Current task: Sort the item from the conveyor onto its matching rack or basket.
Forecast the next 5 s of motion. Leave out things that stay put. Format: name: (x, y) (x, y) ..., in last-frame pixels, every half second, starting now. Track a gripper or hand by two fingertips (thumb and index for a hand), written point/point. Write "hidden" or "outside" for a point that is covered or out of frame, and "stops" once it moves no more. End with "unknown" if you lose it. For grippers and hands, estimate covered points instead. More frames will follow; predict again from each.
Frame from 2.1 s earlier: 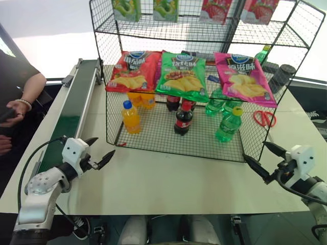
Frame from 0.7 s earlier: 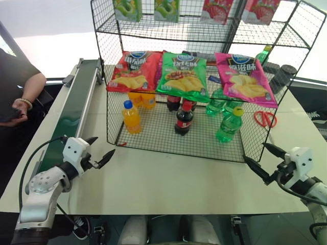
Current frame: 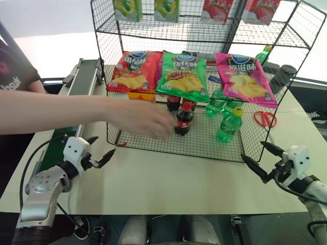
green soda bottle with yellow cap: (229, 126) (229, 126) (208, 122) (109, 98) (50, 52) (77, 48) (77, 55) (73, 62) (69, 70) (65, 80) (59, 92)
left gripper: (99, 136)/(115, 149) (99, 137)/(116, 149) (100, 137)/(117, 149) (101, 135)/(118, 147) (100, 135)/(117, 147) (90, 133)/(108, 143) (68, 133)/(89, 138) (48, 136)/(70, 134) (32, 135)/(57, 130) (35, 132)/(60, 126) (35, 131)/(60, 125)
right gripper: (241, 154)/(260, 141) (239, 154)/(258, 142) (237, 153)/(256, 141) (234, 151)/(253, 139) (229, 149)/(247, 137) (223, 148)/(240, 135) (215, 147)/(231, 134) (203, 150)/(218, 136) (174, 160)/(188, 141) (165, 167)/(178, 145) (162, 173)/(173, 151)
hand on the left: (166, 128)/(177, 122) (215, 117)/(225, 115) (212, 106)/(222, 104) (101, 74)/(111, 68) (41, 37)/(49, 32) (66, 34)/(74, 30) (64, 37)/(73, 35) outside outside outside (2, 118)/(7, 122)
hand on the right: outside outside outside (32, 132)/(40, 131) (27, 132)/(37, 131) (27, 133)/(37, 131) (18, 127)/(25, 133) (2, 114)/(0, 133) (10, 114)/(1, 128) (0, 118)/(0, 134) (0, 111)/(0, 132)

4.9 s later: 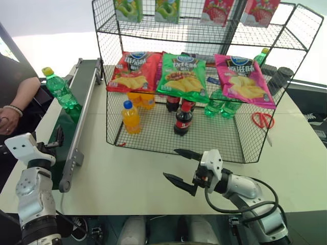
green soda bottle with yellow cap: (60, 89) (54, 102) (47, 115) (37, 130) (48, 119) (135, 136) (157, 141) (174, 146) (201, 130) (229, 129) (234, 127)
left gripper: (35, 131)/(60, 125) (35, 131)/(60, 125) (33, 132)/(58, 127) (36, 131)/(59, 126) (49, 120)/(73, 118) (138, 134)/(153, 146) (161, 136)/(171, 155) (180, 134)/(187, 161) (168, 144)/(174, 166) (171, 138)/(179, 162) (170, 136)/(179, 160)
right gripper: (162, 173)/(174, 150) (161, 176)/(172, 153) (161, 178)/(171, 154) (160, 177)/(169, 153) (161, 176)/(171, 152) (167, 159)/(177, 136) (165, 155)/(177, 135) (163, 154)/(174, 135) (190, 132)/(207, 119) (219, 126)/(238, 122) (225, 121)/(244, 120)
hand on the left: (1, 118)/(7, 121) (5, 118)/(7, 124) (6, 117)/(8, 123) (7, 117)/(8, 124) (7, 116)/(8, 122) (8, 117)/(9, 123) (8, 117)/(8, 123) (8, 117)/(8, 123) (10, 116)/(11, 121) (5, 120)/(6, 126) (4, 121)/(5, 127)

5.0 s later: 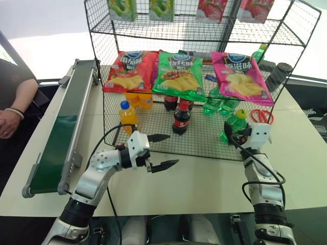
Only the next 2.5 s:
left gripper: (170, 136)/(179, 160) (171, 136)/(180, 160) (172, 135)/(181, 159) (152, 135)/(162, 155) (127, 134)/(139, 150) (114, 136)/(128, 151)
right gripper: (225, 121)/(244, 120) (223, 121)/(245, 120) (222, 122)/(245, 120) (223, 133)/(245, 126) (224, 145)/(243, 132) (227, 151)/(246, 137)

